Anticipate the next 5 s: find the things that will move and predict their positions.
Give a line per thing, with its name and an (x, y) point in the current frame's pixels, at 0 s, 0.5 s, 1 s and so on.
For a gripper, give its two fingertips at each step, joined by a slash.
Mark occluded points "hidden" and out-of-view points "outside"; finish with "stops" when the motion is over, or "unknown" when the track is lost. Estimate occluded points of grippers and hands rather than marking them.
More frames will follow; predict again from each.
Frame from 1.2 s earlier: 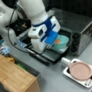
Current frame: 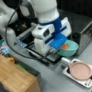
mint green bowl: (68, 48) (70, 55) (74, 65) (76, 76) (76, 86) (77, 90) (79, 90) hidden hidden hidden hidden
small orange food item: (65, 47) (67, 54) hidden hidden hidden hidden hidden hidden hidden hidden hidden
robot gripper: (58, 49)/(60, 47) (60, 56)/(61, 54) (62, 67)/(64, 65) (64, 78)/(65, 76) (63, 87)/(65, 86) outside outside outside outside outside outside

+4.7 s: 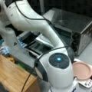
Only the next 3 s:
robot gripper: outside outside outside outside (61, 87)/(69, 76) (63, 72)/(72, 61) (60, 61)/(69, 50)

